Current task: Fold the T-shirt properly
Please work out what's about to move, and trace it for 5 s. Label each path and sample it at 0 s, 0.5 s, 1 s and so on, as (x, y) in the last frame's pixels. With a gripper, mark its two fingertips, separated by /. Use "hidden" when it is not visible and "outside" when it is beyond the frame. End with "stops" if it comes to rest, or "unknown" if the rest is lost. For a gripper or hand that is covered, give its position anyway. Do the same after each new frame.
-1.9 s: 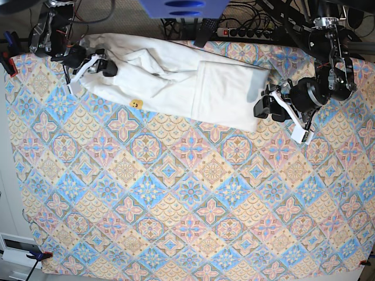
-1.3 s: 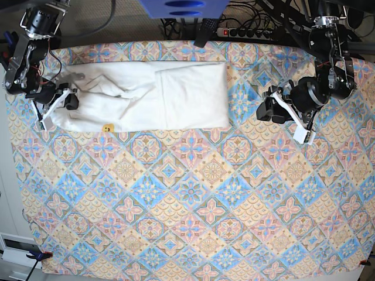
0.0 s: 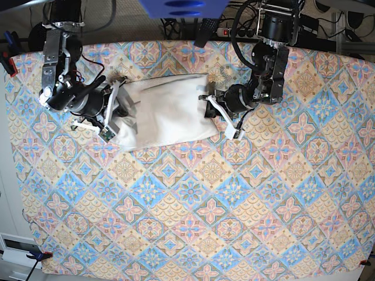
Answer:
white T-shirt: (166, 112) (175, 123) (175, 123) (174, 123) (174, 123) (170, 117) (168, 115) (168, 115) (162, 118) (155, 121) (149, 122)
robot's left gripper: (204, 108)/(204, 108) (196, 108)/(195, 107) (196, 107)/(195, 107) (204, 96)/(203, 96) (204, 92)/(204, 91) (204, 86)/(204, 86) (207, 75)/(207, 75) (178, 74)/(177, 74) (182, 96)/(181, 96) (199, 131)/(199, 130) (171, 151)/(170, 151)
robot's right gripper: (120, 106)/(117, 109) (162, 122)/(159, 125) (176, 122)/(164, 136) (125, 145)/(116, 151) (149, 123)/(146, 126) (192, 119)/(190, 123) (167, 149)/(164, 152) (153, 171)/(149, 174) (157, 149)/(154, 153) (112, 132)/(109, 135) (94, 124)/(91, 128)

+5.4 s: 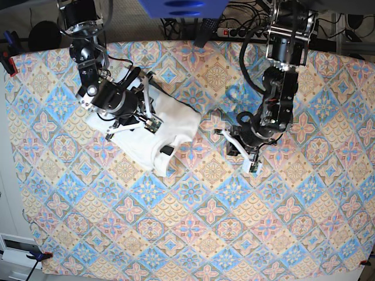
white T-shirt: (144, 122) (144, 122) (143, 122) (129, 128) (104, 137) (100, 139) (93, 138) (83, 135) stops
robot's left gripper: (217, 153)/(216, 152) (242, 124)/(242, 124) (243, 118)/(242, 118) (254, 116)/(254, 115) (255, 107)/(254, 107) (267, 105)/(266, 105) (275, 102)/(274, 102) (274, 98)/(274, 98) (287, 86)/(287, 86) (295, 49)/(295, 49) (287, 13)/(286, 13)
robot's right gripper: (141, 112)/(138, 117) (161, 112)/(160, 114) (180, 107)/(179, 108) (150, 135)/(149, 136) (125, 156)/(124, 157) (125, 162)/(124, 163) (116, 156)/(115, 157) (98, 168)/(97, 169) (46, 127)/(44, 128) (53, 34)/(52, 34) outside

